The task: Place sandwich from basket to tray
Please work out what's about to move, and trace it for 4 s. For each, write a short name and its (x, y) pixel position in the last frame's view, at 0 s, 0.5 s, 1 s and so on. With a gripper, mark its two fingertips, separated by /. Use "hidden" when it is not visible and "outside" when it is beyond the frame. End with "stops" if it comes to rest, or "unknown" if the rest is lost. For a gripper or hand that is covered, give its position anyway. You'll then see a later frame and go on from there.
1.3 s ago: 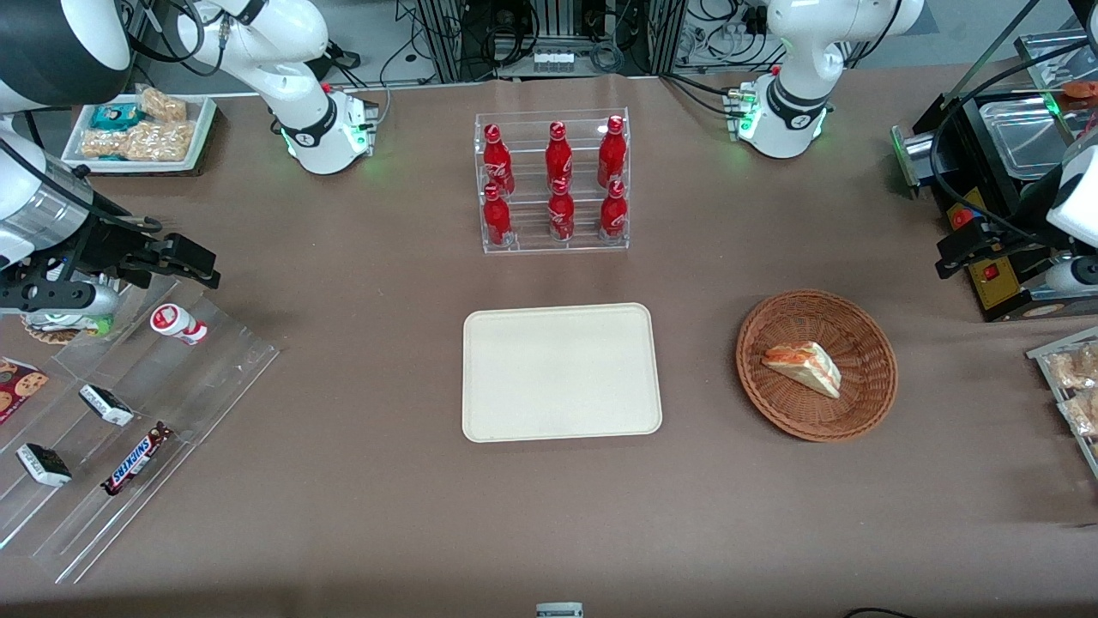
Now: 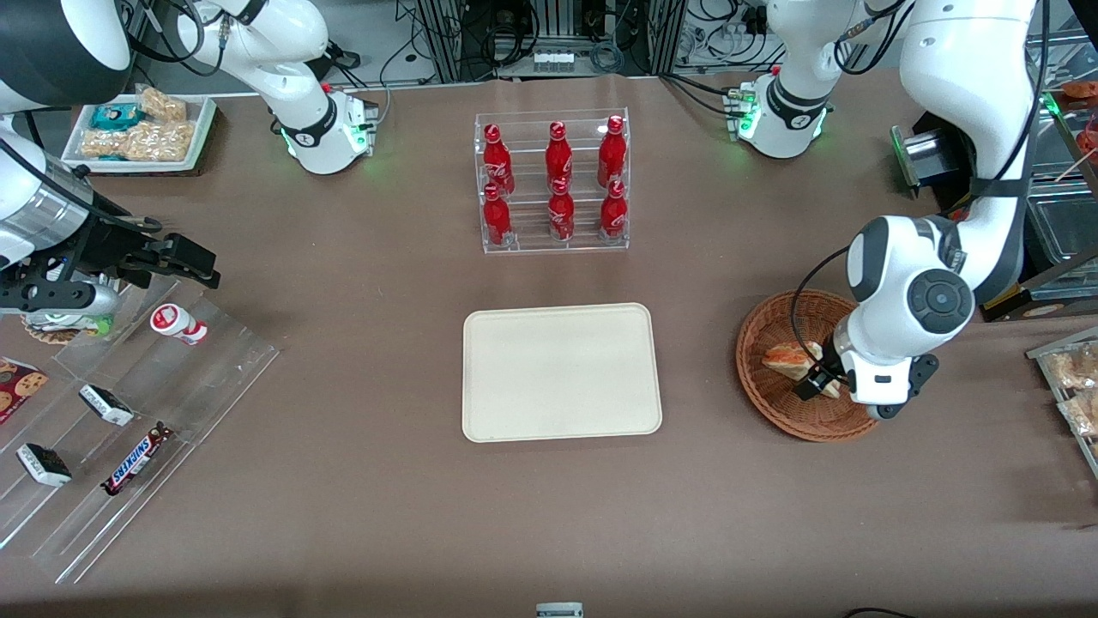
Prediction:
triangular wrapped sandwich: (805, 367) (799, 366) (760, 355) (718, 349) (657, 361) (597, 372) (568, 378) stops
right gripper: (830, 386)/(842, 364) (809, 380)/(819, 358) (768, 370)/(782, 351) (723, 363)/(739, 347) (656, 365)/(675, 355) (589, 366)/(610, 363) (658, 350)/(675, 346) (848, 317)/(855, 304) (985, 294)/(985, 275)

